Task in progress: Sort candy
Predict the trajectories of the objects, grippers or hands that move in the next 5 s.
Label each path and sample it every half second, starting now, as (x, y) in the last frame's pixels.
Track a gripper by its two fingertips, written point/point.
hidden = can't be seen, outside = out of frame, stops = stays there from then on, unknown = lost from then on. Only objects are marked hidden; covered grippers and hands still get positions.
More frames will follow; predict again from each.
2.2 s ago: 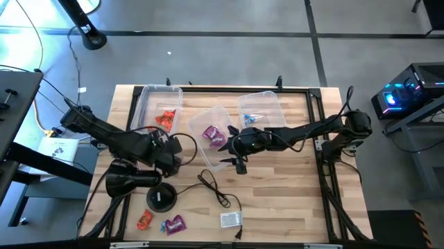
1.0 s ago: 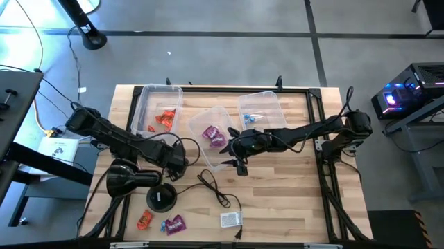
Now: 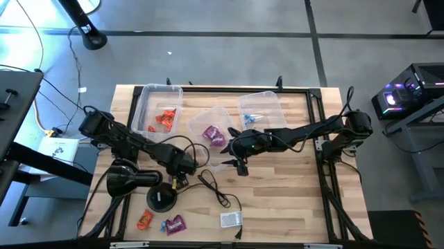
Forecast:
clear container with orange candy: (157, 114) (157, 114) (157, 114) (157, 114) (157, 114) (157, 114) (157, 114) (157, 114) (158, 116) (165, 122) (169, 121)
clear container with purple candy: (216, 138) (216, 138) (216, 139) (217, 140) (218, 140) (218, 140) (218, 140) (218, 140) (219, 142) (223, 146) (224, 147)
purple candy packet: hidden hidden hidden (198, 145) (210, 139) (217, 150) (220, 159) (220, 159) (221, 160) (224, 164) (226, 165)
robot's left gripper: (174, 170)/(178, 179) (179, 167)/(179, 168) (181, 163)/(181, 163) (195, 143)/(195, 143) (216, 136)/(216, 137) (216, 133)/(218, 142) (185, 132)/(187, 146) (181, 132)/(185, 144) (169, 132)/(175, 140) (159, 151)/(165, 159) (166, 139)/(172, 148)
robot's right gripper: (222, 163)/(221, 154) (223, 163)/(221, 154) (222, 165)/(221, 156) (223, 170)/(221, 161) (228, 176)/(225, 165) (228, 175)/(225, 165) (228, 175)/(225, 165) (228, 175)/(225, 165) (227, 173)/(224, 162) stops

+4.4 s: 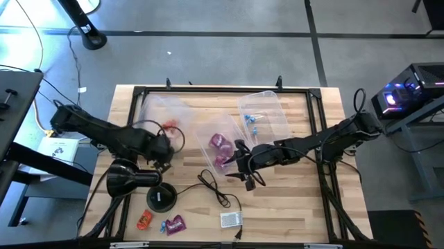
clear container with orange candy: (164, 122) (168, 121) (171, 120) (171, 120) (171, 120) (171, 120) (171, 120) (171, 120) (171, 120) (173, 120) (177, 119)
black desk lamp: (141, 185) (141, 185) (141, 185) (141, 186) (140, 190) (140, 192) (140, 192) (139, 192) (139, 196) (142, 196) (145, 194)
robot's left gripper: (156, 153)/(162, 161) (165, 143)/(170, 152) (157, 150)/(163, 159) (144, 167)/(151, 174) (157, 176)/(162, 184) (139, 170)/(147, 177) (137, 170)/(145, 176) (145, 174)/(148, 177) (151, 164)/(152, 166) (157, 155)/(159, 157) (169, 152)/(170, 154)
robot's right gripper: (225, 174)/(223, 164) (224, 173)/(222, 163) (224, 173)/(222, 163) (225, 173)/(223, 163) (225, 173)/(223, 163) (225, 174)/(223, 164) (223, 177)/(221, 167) (223, 178)/(221, 168) (223, 178)/(220, 168) (223, 168)/(222, 158) (226, 165)/(224, 154)

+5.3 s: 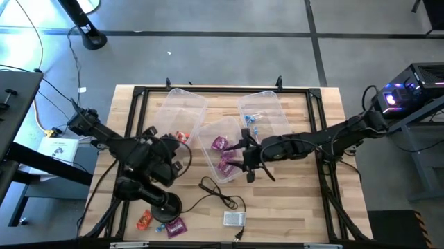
black desk lamp: (146, 192) (146, 192) (146, 192) (146, 192) (146, 192) (146, 192) (146, 192) (145, 193) (140, 195) stops
blue lollipop: hidden hidden (244, 103) (257, 108) (255, 121) stops
robot's left gripper: (173, 141)/(174, 144) (204, 119)/(206, 122) (246, 102)/(246, 105) (260, 101)/(261, 105) (239, 105)/(241, 116) (184, 128)/(187, 140) (153, 147)/(159, 156) (149, 163)/(155, 172) (144, 167)/(151, 174) (140, 175)/(145, 182) (137, 177)/(142, 182)
robot's right gripper: (225, 162)/(224, 151) (234, 150)/(234, 138) (254, 149)/(255, 136) (254, 150)/(254, 137) (253, 151)/(253, 138) (253, 152)/(253, 139) (253, 152)/(253, 140) (250, 155)/(250, 142) stops

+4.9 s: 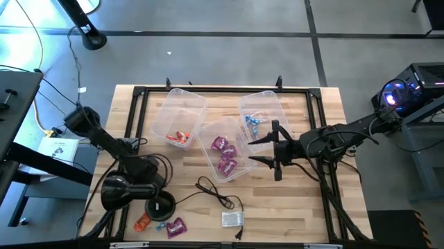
blue lollipop: hidden hidden hidden hidden hidden hidden hidden hidden hidden (223, 118) (242, 97)
robot's left gripper: (136, 176)/(141, 181) (140, 178)/(146, 183) (151, 172)/(156, 178) (142, 170)/(148, 174) (140, 172)/(146, 176) (141, 175)/(145, 178) (151, 173)/(153, 174) (157, 145)/(159, 146) (175, 134)/(177, 135) (212, 117)/(213, 119) (242, 96)/(243, 98)
robot's right gripper: (249, 157)/(248, 145) (250, 158)/(249, 146) (250, 158)/(249, 146) (249, 159)/(248, 147) (244, 165)/(242, 153) (244, 165)/(242, 153) (243, 165)/(242, 153) (243, 165)/(242, 153) (243, 164)/(242, 153) (241, 167)/(239, 155) (252, 172)/(250, 159)

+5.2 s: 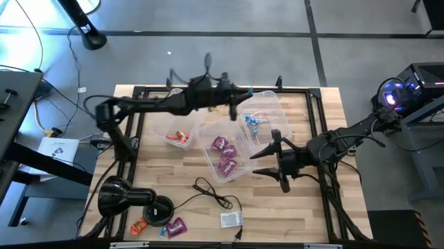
blue lollipop: (250, 91) (258, 114) (259, 128) stops
robot's left gripper: (252, 92)/(252, 94) (263, 96)/(265, 104) (228, 118)/(228, 129) (195, 133)/(194, 146) (185, 197)/(178, 211) (173, 243)/outside (175, 240)/outside (183, 238)/outside (207, 192)/(200, 204) (211, 200)/(205, 209) (208, 186)/(205, 195)
robot's right gripper: (253, 172)/(250, 159) (252, 169)/(250, 157) (252, 169)/(250, 156) (252, 169)/(250, 156) (251, 170)/(249, 157) (249, 170)/(247, 158) (239, 163)/(238, 151) (237, 174)/(234, 163) (235, 182)/(231, 171) (235, 202)/(231, 191) (222, 201)/(220, 191)

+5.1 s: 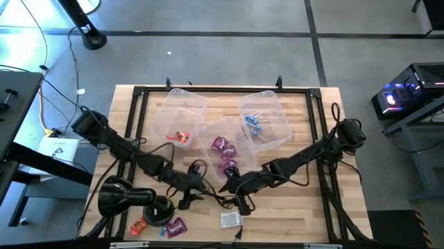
clear container with orange candy: (179, 118) (179, 118) (179, 118) (179, 118) (179, 118) (179, 118) (179, 118) (180, 115) (181, 109) stops
black desk lamp: (135, 201) (135, 201) (135, 201) (135, 201) (135, 201) (135, 201) (134, 198) (142, 185) (149, 173) (144, 180) (144, 180)
robot's left gripper: (206, 190)/(203, 200) (200, 184)/(201, 194) (196, 194)/(195, 204) (192, 191)/(192, 201) (188, 192)/(188, 201) (184, 188)/(185, 192) (184, 181)/(184, 181) (186, 161)/(186, 161) (187, 153)/(187, 154) (191, 152)/(192, 158) (190, 133)/(193, 144)
robot's right gripper: (222, 203)/(219, 193) (223, 216)/(221, 205) (227, 221)/(224, 211) (229, 225)/(226, 214) (230, 224)/(226, 213) stops

